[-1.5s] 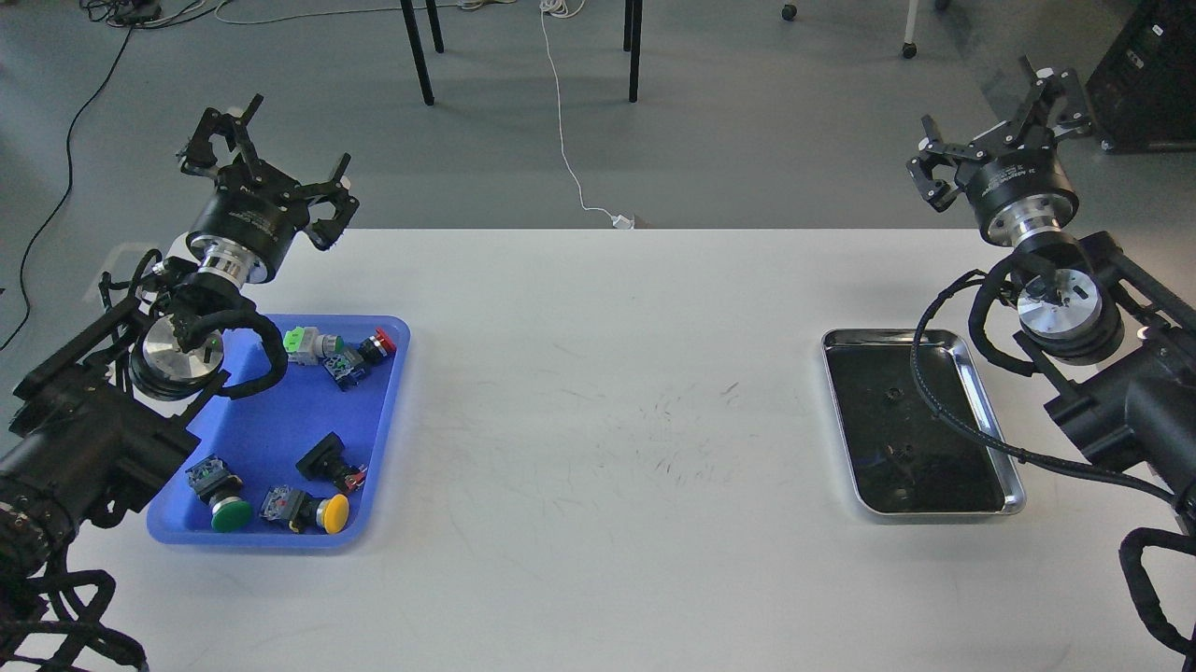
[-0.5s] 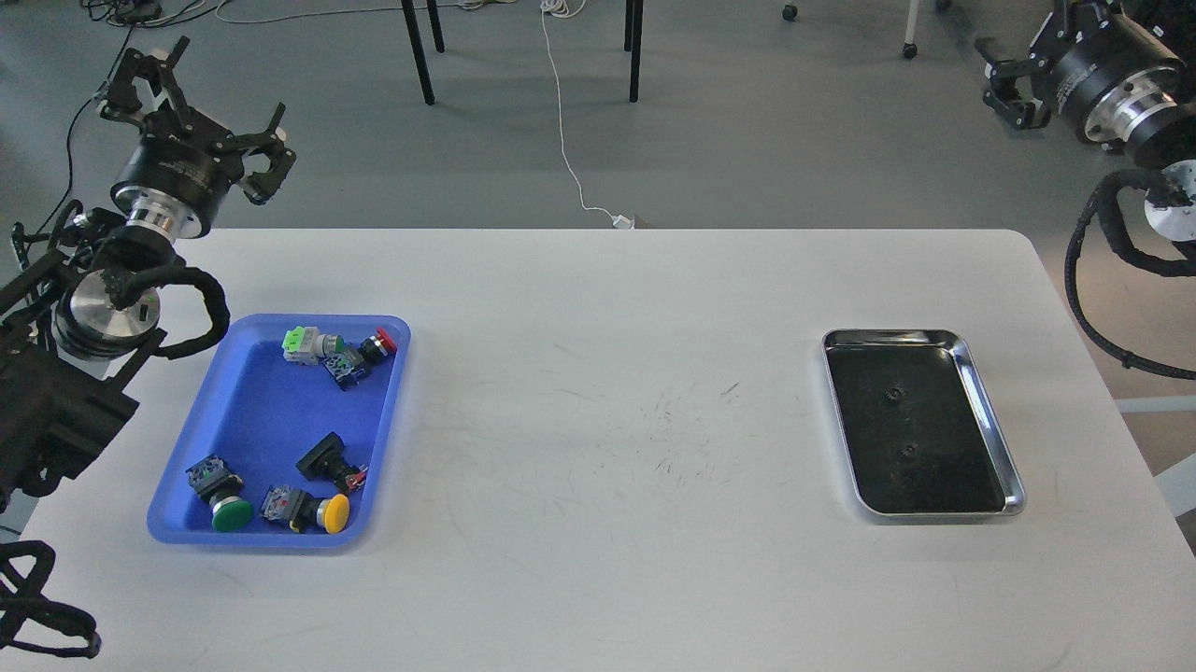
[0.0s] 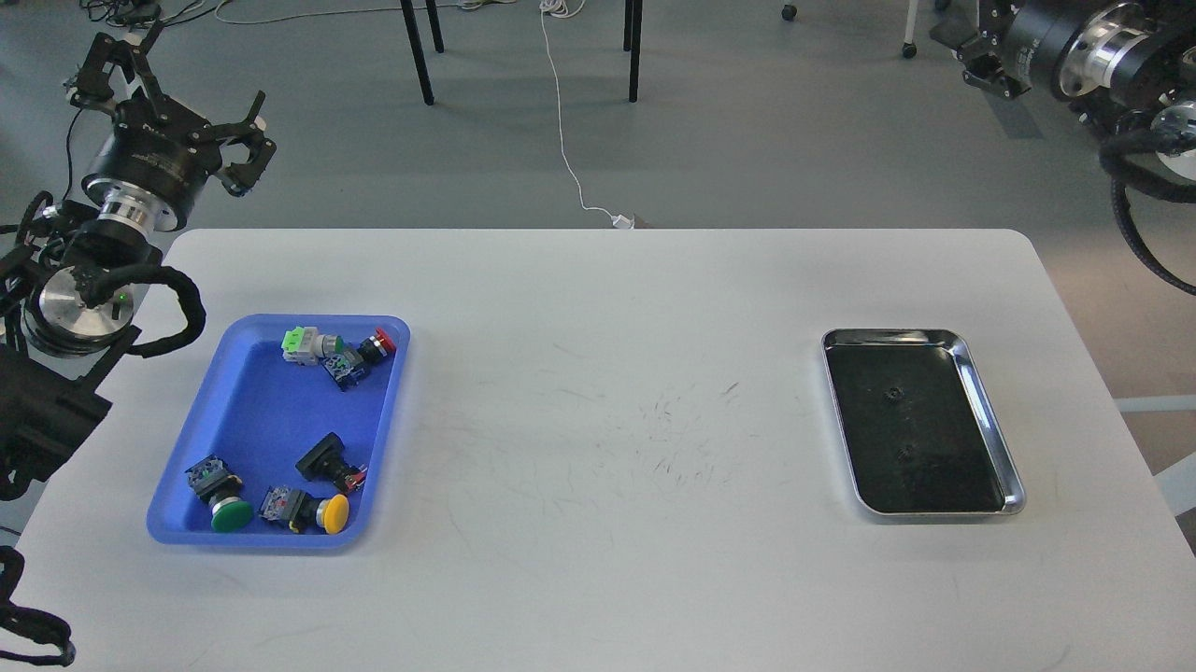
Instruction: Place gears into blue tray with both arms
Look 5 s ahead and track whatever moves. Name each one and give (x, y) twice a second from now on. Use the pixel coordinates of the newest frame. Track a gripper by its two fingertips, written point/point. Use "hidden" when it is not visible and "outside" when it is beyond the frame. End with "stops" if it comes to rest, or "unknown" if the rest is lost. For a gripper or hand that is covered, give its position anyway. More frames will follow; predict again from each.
small black gear: (893, 394) (893, 394) (893, 394) (893, 394) (893, 394) (893, 394) (893, 394) (893, 395) (873, 362) (772, 343) (687, 386)
robot's left gripper: (158, 34)/(252, 95) (164, 43)/(257, 102) (160, 45)/(254, 104) (157, 51)/(251, 110) (152, 52)/(246, 111) (155, 54)/(247, 113) (152, 55)/(245, 114) (141, 53)/(235, 112) (125, 49)/(221, 110) (113, 46)/(210, 107) (93, 43)/(192, 105)
robot's right gripper: outside/(939, 23) (782, 88)/(848, 109) (765, 203)/(830, 184) (860, 331)/(910, 302) (882, 386)/(925, 367) (884, 398)/(924, 383) (879, 396)/(914, 383) (883, 392)/(902, 385) (884, 383)/(898, 378) (763, 339)/(775, 332) (686, 382)/(700, 375)

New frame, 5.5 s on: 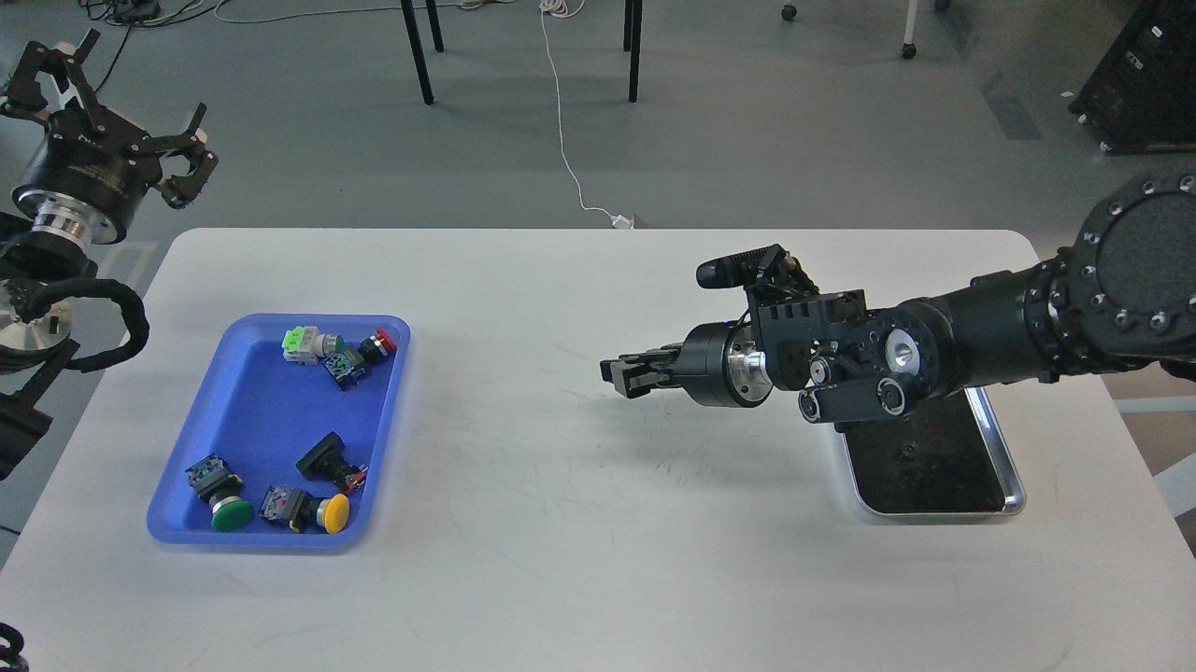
small black gear: (611, 375) (609, 384) (617, 403) (617, 403) (617, 403) (617, 403) hidden (617, 403) (618, 405) (483, 409) (333, 413)
robot's left gripper: (93, 44)/(192, 107) (105, 55)/(200, 118) (102, 53)/(197, 116) (75, 14)/(174, 85) outside/(382, 76) (652, 217)/(603, 223) (679, 410)/(653, 371) (636, 422)/(617, 393) (638, 420)/(632, 411) (496, 353)/(489, 345) (296, 399)/(285, 389)
robot's right gripper: (608, 371)/(621, 367) (608, 391)/(622, 386) (600, 410)/(635, 396) (547, 149)/(597, 176) (845, 46)/(830, 119) (988, 157)/(930, 229) (1005, 219)/(941, 286) (1023, 217)/(957, 283) (1027, 212)/(959, 278) (1037, 200)/(967, 267) (1031, 195)/(960, 261)

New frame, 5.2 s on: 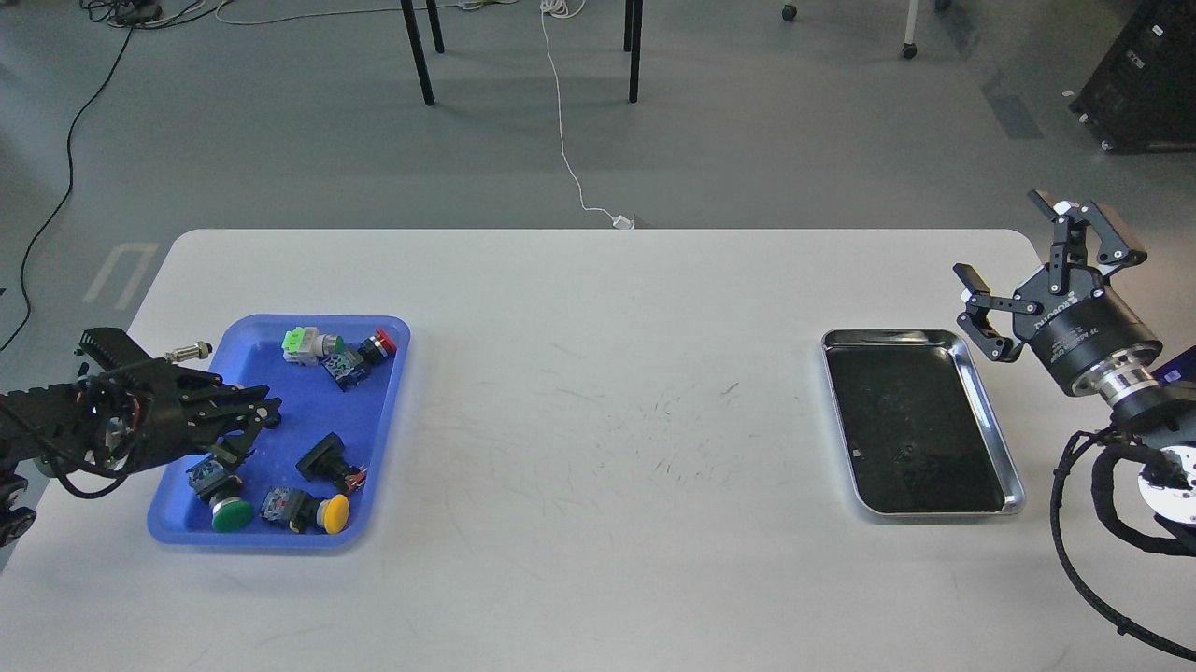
small black gear: (908, 450) (908, 450) (908, 450) (908, 450) hidden hidden hidden hidden hidden (904, 439) (841, 390)
robot's left gripper: (279, 407)/(265, 395) (294, 343)/(243, 314) (330, 108)/(313, 161) (252, 22)/(313, 101) (230, 4)/(302, 81) (225, 5)/(298, 82) (217, 2)/(291, 80) (207, 0)/(282, 78) outside/(274, 76) outside/(260, 72) outside/(250, 68)
robot's right gripper: (1035, 194)/(964, 261) (1052, 190)/(988, 261) (1052, 127)/(1044, 192) (874, 307)/(928, 299) (903, 431)/(948, 405) (888, 448)/(925, 424) (878, 449)/(901, 432) (886, 466)/(909, 449) (892, 469)/(909, 456) (894, 426)/(908, 415) (845, 388)/(859, 376)

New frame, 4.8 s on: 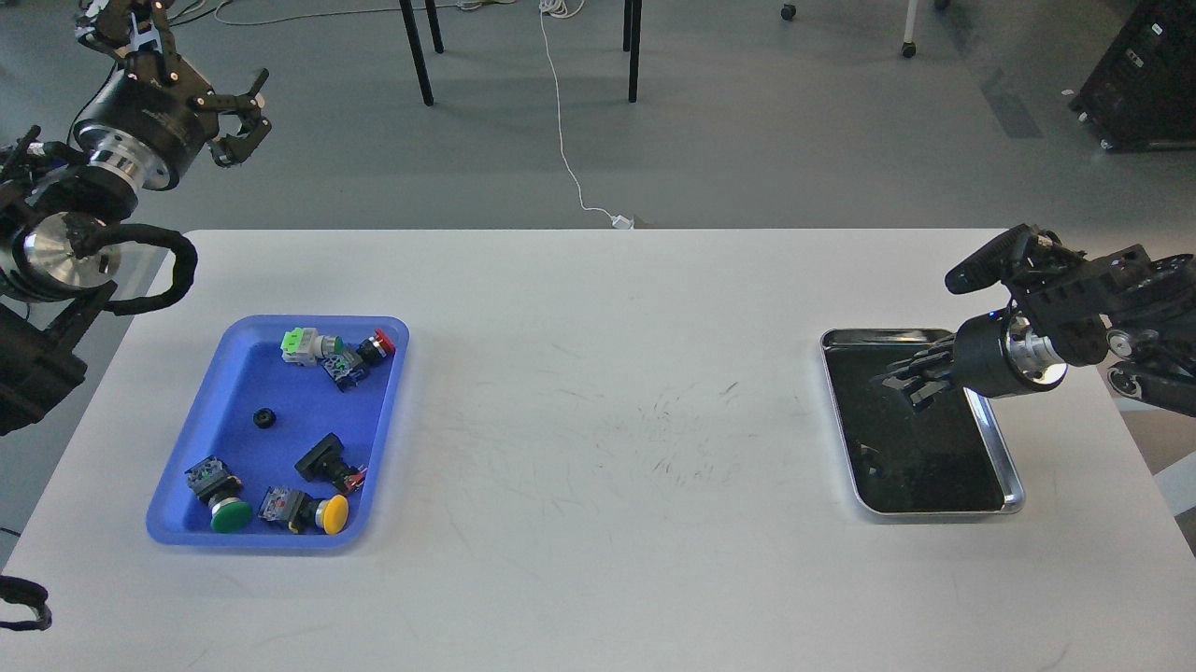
small black gear: (893, 386) (754, 397) (653, 421) (620, 441) (615, 444) (615, 444) (615, 444) (615, 444) (615, 444) (557, 386) (432, 374)
robot's left gripper: outside/(253, 70) outside/(249, 67) outside/(240, 66) outside/(233, 66) outside/(252, 47) (471, 26)/(466, 103) (681, 329)/(626, 305) (664, 471)/(635, 425) (627, 455)/(616, 439) (565, 391)/(555, 380) (337, 398)/(323, 388)
robot's right gripper: (877, 388)/(892, 377) (752, 401)/(765, 390) (623, 431)/(636, 420) (596, 449)/(626, 424) (696, 194)/(745, 210) (974, 49)/(941, 129) (1080, 109)/(999, 184) (1081, 228)/(998, 287) (1082, 220)/(997, 278) (1091, 212)/(1004, 270) (1079, 207)/(992, 265)

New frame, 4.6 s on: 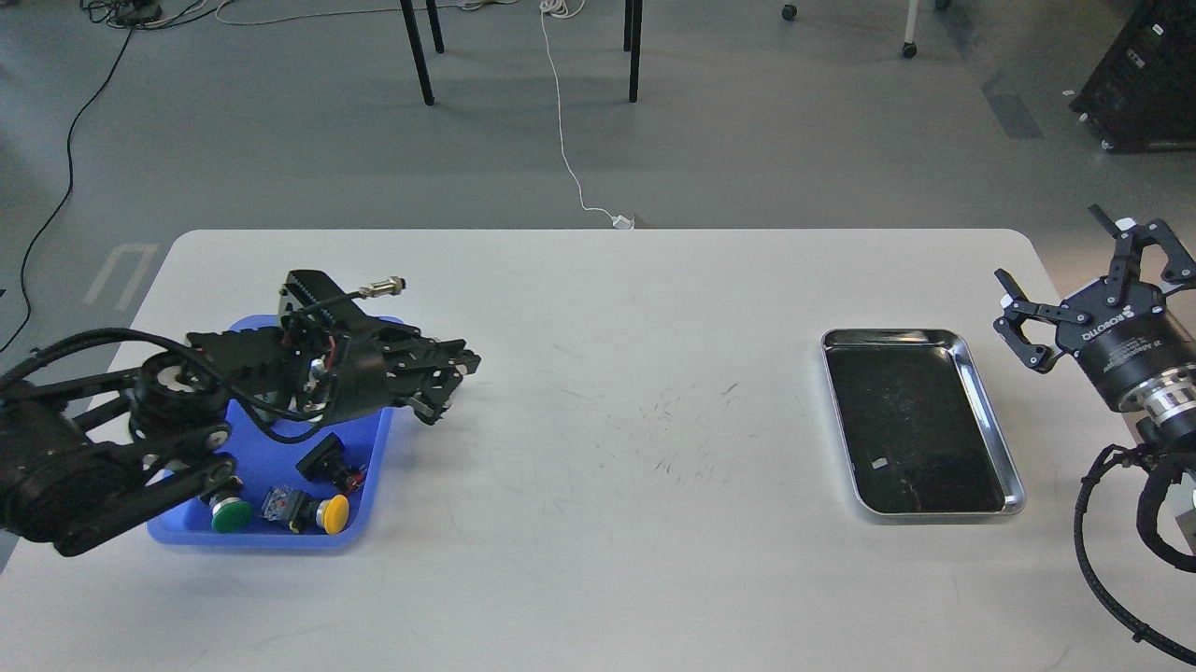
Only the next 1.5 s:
small black gear: (467, 358) (417, 380) (367, 403) (340, 414)
robot's left gripper: (467, 363)/(457, 353) (341, 399)/(323, 386) (352, 395)/(300, 367) (260, 40)/(277, 118)
robot's right gripper: (1093, 209)/(1005, 267) (1072, 203)/(985, 261) (1086, 173)/(995, 234) outside/(1002, 62)

